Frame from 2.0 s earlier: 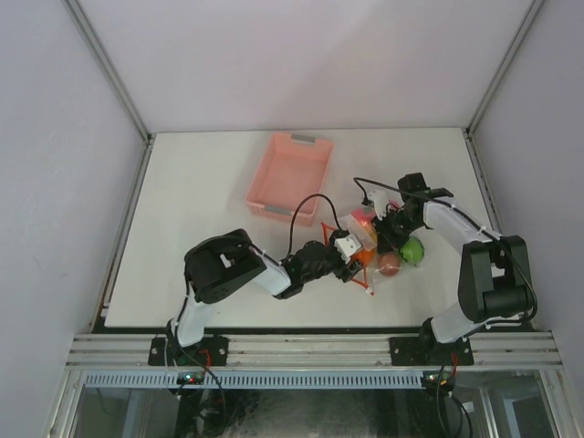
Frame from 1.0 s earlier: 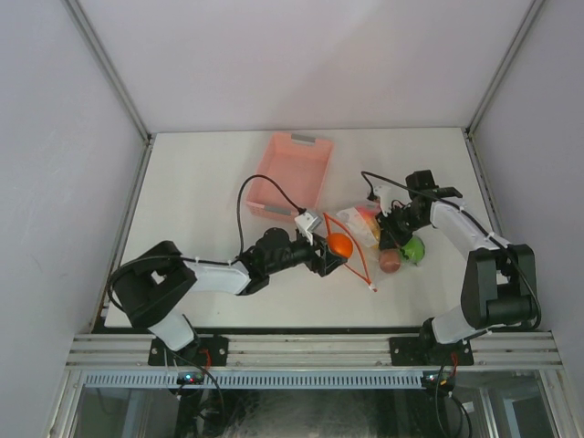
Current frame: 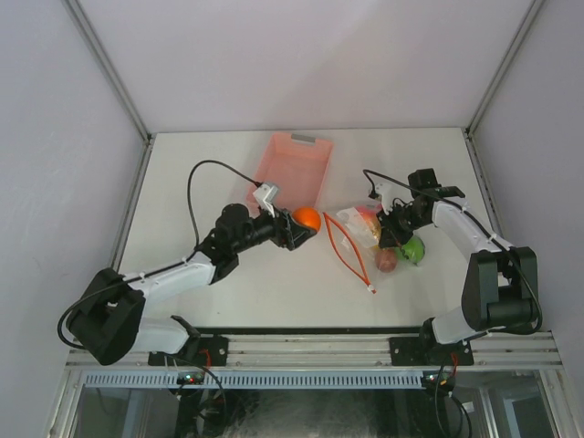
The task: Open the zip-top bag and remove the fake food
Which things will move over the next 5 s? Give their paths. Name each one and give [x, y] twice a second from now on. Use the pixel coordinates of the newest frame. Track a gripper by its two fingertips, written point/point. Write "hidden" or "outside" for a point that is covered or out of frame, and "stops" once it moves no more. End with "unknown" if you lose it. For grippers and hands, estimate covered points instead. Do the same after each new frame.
fake orange: [306, 220] [286, 190] [280, 175] [275, 169] [273, 167] [273, 168] [274, 169] stops
robot's left gripper: [300, 221]/[314, 230] [278, 195]/[295, 199] [271, 184]/[289, 183] [265, 181]/[285, 177] [268, 162]/[289, 161] [272, 157]/[292, 159] [267, 159]/[293, 162] [260, 145]/[288, 148] [247, 154]/[277, 158] [239, 164]/[270, 168] [281, 186]/[302, 204]

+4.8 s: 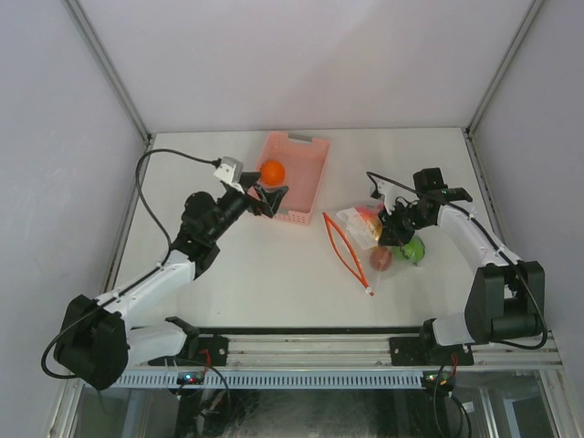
small brown fake fruit: [381, 259] [381, 259] [381, 259] [381, 260] [378, 262] [373, 262] [370, 260] [370, 258] [367, 256] [362, 255] [361, 254]
robot's left gripper: [263, 174]/[287, 187] [309, 230]/[319, 249] [330, 253]/[334, 266] [349, 250]/[353, 263] [354, 252]/[360, 267] [356, 251]/[364, 272] [355, 246]/[367, 268] [355, 245]/[368, 267] [356, 242]/[371, 266] [355, 242]/[372, 263] [355, 246]/[368, 262]
robot's right gripper: [380, 243]/[380, 242] [381, 247]/[383, 243] [384, 262]/[385, 254] [386, 261]/[387, 253] [385, 263]/[385, 257] [383, 269]/[383, 265] [379, 265]/[379, 262] [381, 250]/[381, 249] [376, 251]/[376, 250] stops

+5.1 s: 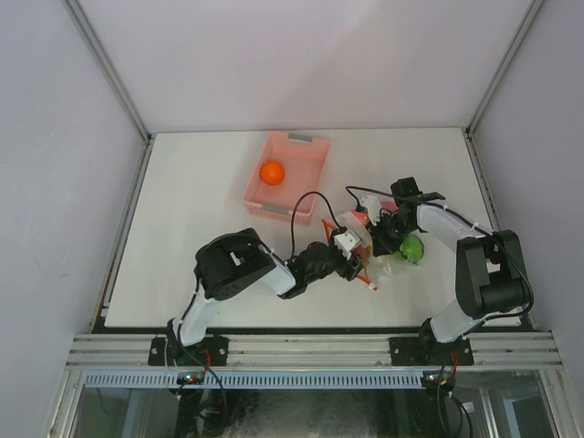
small brown fake fruit: [360, 254] [350, 255] [333, 253] [318, 239] [304, 207] [292, 175] [286, 159] hidden hidden hidden [295, 158]
robot's left gripper: [355, 246]/[368, 262] [346, 250]/[358, 266] [331, 255]/[343, 270] [316, 245]/[328, 257] [298, 207]/[311, 214] [287, 187]/[304, 189] [275, 159]/[294, 161] [271, 155]/[289, 162] [274, 149]/[291, 158] stops

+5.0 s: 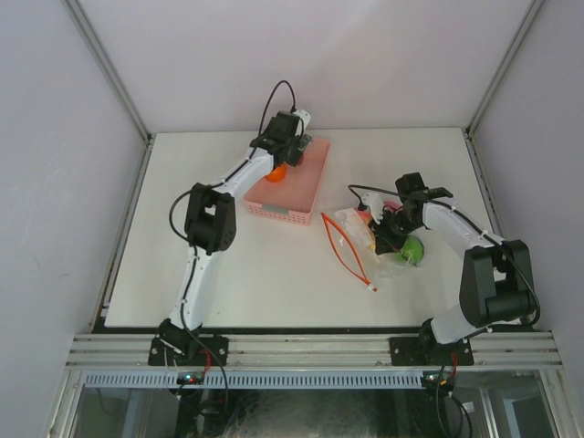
robot's left gripper: [271, 145]/[292, 156] [265, 135]/[290, 143] [263, 155]/[291, 158] [268, 184]/[291, 186] [280, 214]/[296, 220] [302, 231]/[314, 248] [317, 251]/[326, 268] [324, 248]/[333, 265] [334, 247]/[342, 266] [332, 250]/[337, 259] [332, 240]/[342, 254]
robot's right gripper: [376, 253]/[377, 252] [377, 253]/[377, 252] [377, 252]/[377, 252] [376, 249]/[376, 248] [383, 234]/[384, 233] [380, 243]/[377, 228] [383, 242]/[379, 229] [383, 240]/[381, 232] [379, 245]/[376, 236] [377, 239]/[376, 228] [376, 223]/[385, 201]

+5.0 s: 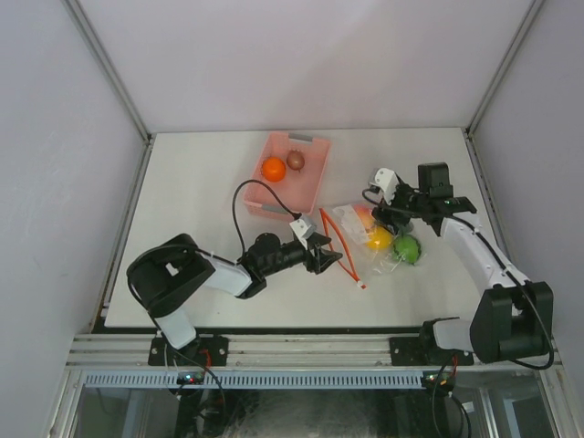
clear zip-top bag with orange zipper: [370, 241] [370, 241] [369, 242] [368, 246] [366, 253] [364, 257] stops
fake peach: [361, 218] [361, 220] [360, 222] [360, 228] [355, 236] [351, 243] [349, 249] [347, 254] stops
yellow fake lemon: [379, 238] [378, 239] [376, 241] [375, 247] [372, 255] [369, 260] [369, 264] stops
bright green fake vegetable: [407, 249] [406, 249] [405, 249] [406, 250] [403, 255] [401, 259] stops
dark green fake avocado: [398, 224] [397, 224] [395, 224] [393, 227] [388, 233] [384, 237] stops
red fake fruit: hidden [389, 209] [388, 209] [385, 211] [381, 217] [378, 220] stops
robot's left gripper: [332, 240]/[342, 254] [333, 234]/[349, 242] [335, 234]/[342, 235] [343, 234]/[343, 234] [342, 243]/[342, 243] [341, 244]/[341, 244] [338, 246]/[341, 250] [316, 252]/[323, 264] [319, 262]/[326, 274] [326, 249]/[338, 268] [328, 241]/[346, 266]
robot's right gripper: [375, 222]/[385, 200] [364, 207]/[379, 200] [365, 207]/[372, 206] [360, 214]/[363, 212] [353, 225]/[356, 222] [359, 224]/[362, 221] [352, 240]/[354, 238] stops

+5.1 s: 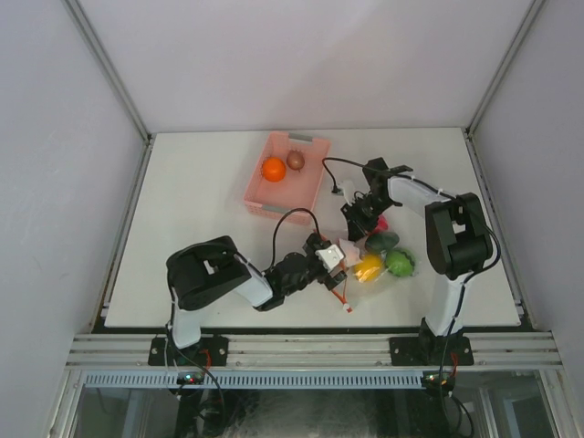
fake peach: [347, 253] [347, 251] [344, 252] [331, 260] [323, 269] [317, 270] [309, 257] [305, 240] [298, 216] [291, 189] [287, 174]
robot's left gripper: [330, 241]/[348, 266] [335, 242]/[352, 264] [334, 244]/[349, 264] [323, 249]/[338, 270] [313, 264]/[327, 282] [308, 268]/[321, 283] [301, 258]/[313, 268] [299, 242]/[308, 246] [299, 220]/[307, 218] [287, 194]/[299, 189] [273, 172]/[293, 168]
robot's right gripper: [349, 243]/[351, 242] [346, 243]/[348, 241] [346, 243]/[347, 242] [350, 243]/[351, 241] [350, 243]/[352, 241] [352, 242]/[353, 240] [351, 238]/[352, 236] [351, 228]/[352, 226] [351, 224]/[352, 221] stops

